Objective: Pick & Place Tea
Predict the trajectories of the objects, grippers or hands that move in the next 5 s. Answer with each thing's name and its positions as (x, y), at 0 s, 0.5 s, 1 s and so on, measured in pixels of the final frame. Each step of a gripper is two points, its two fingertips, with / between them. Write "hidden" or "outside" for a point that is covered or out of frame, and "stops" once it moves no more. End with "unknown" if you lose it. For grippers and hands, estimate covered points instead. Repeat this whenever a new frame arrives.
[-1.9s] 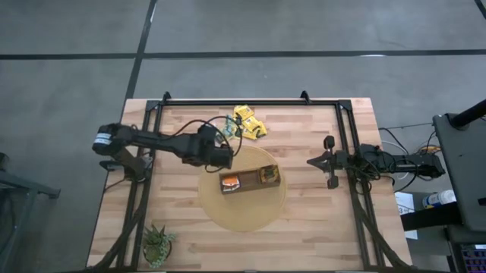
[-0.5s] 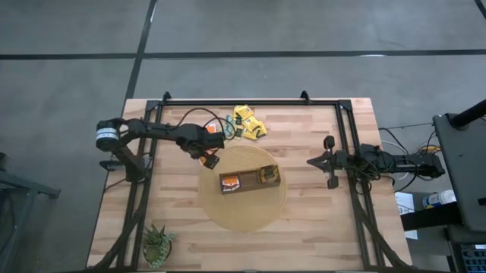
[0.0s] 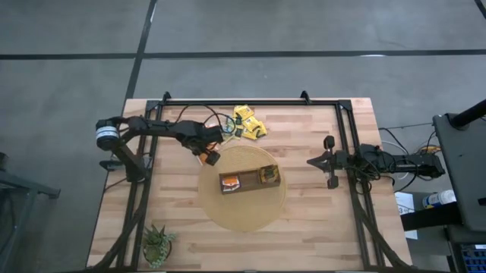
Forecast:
orange tea packet: (206, 157) (206, 157) (209, 157) (212, 158) (221, 158) hidden hidden hidden hidden hidden hidden
robot's left gripper: (197, 148)/(210, 158) (201, 152)/(211, 160) (208, 149)/(214, 154) (213, 156)/(213, 156) (224, 155)/(224, 155) (230, 172)/(230, 172) (231, 177)/(231, 177) (232, 177)/(232, 177) (232, 175)/(232, 176) (232, 172)/(232, 179) (230, 180)/(231, 188)

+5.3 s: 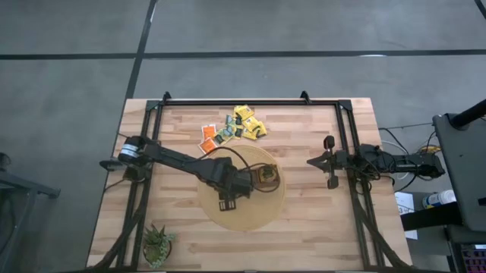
robot's left gripper: (229, 183)/(230, 191) (240, 190)/(240, 198) (235, 199)/(235, 208) (229, 191)/(228, 199) (228, 189)/(228, 197) (227, 179)/(227, 187) (228, 166)/(229, 174) (228, 176)/(228, 185) (220, 156)/(221, 164) (204, 144)/(208, 150) (202, 138)/(208, 142)

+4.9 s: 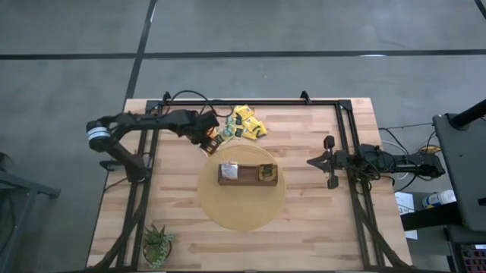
orange tea packet: (209, 146) (209, 146) (210, 146) (215, 146) (227, 149) hidden hidden hidden hidden hidden hidden
robot's left gripper: (202, 139)/(207, 143) (203, 138)/(208, 142) (205, 141)/(208, 144) (208, 142)/(208, 142) (219, 140)/(219, 140) (230, 157)/(230, 157) (229, 167)/(229, 167) (228, 170)/(228, 170) (228, 178)/(228, 178) (227, 173)/(227, 174) (224, 165)/(223, 173)

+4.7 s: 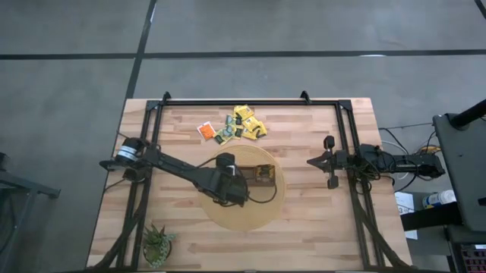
orange tea packet: (207, 130) (207, 130) hidden (207, 130) (206, 130) (205, 130) (204, 131) (216, 134) (230, 156) (235, 182) (232, 179)
robot's left gripper: (229, 171)/(229, 175) (218, 157)/(219, 165) (202, 130)/(208, 136) (194, 124)/(201, 127) (198, 125)/(204, 127) (197, 125)/(203, 128) (201, 128)/(201, 128) (215, 123)/(215, 123) (228, 154)/(228, 154) (233, 179)/(233, 179) (230, 175)/(230, 175)

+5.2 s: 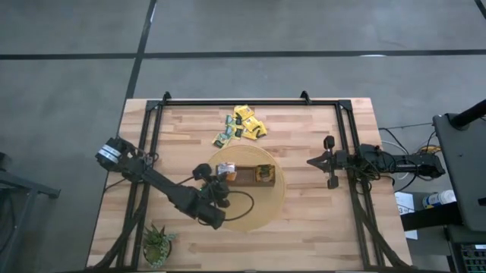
robot's left gripper: (227, 173)/(227, 173) (228, 172)/(228, 172) (229, 174)/(229, 174) (228, 182)/(228, 182) (226, 183)/(227, 186) (220, 175)/(223, 183) (218, 170)/(221, 178) (213, 147)/(220, 154) (214, 133)/(221, 137) (212, 141)/(219, 144) (213, 139)/(219, 141)

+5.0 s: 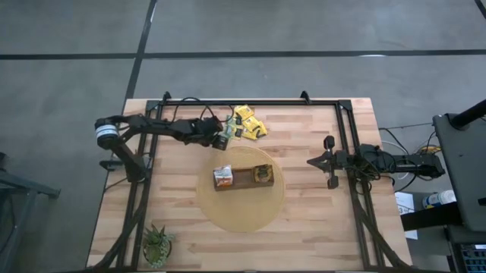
green tea packet: (221, 140) (221, 140) (221, 140) (226, 136) (230, 143) (234, 149) (237, 154) (241, 157) (242, 159) hidden hidden
robot's left gripper: (213, 139)/(219, 141) (213, 144)/(216, 145) (215, 137)/(215, 137) (220, 125)/(220, 125) (225, 135)/(225, 135) (230, 143)/(230, 143) (232, 150)/(232, 150) (235, 153)/(235, 153) (237, 155)/(237, 155) (236, 159)/(236, 159) (234, 158)/(234, 158)
robot's right gripper: (307, 162)/(307, 162) (307, 162)/(307, 162) (307, 162)/(307, 162) (307, 162)/(307, 162) (307, 162)/(307, 162) (311, 157)/(311, 157) (316, 152)/(316, 151) (305, 156)/(304, 145) (272, 164)/(272, 149) (239, 170)/(238, 157) (236, 163)/(236, 163)

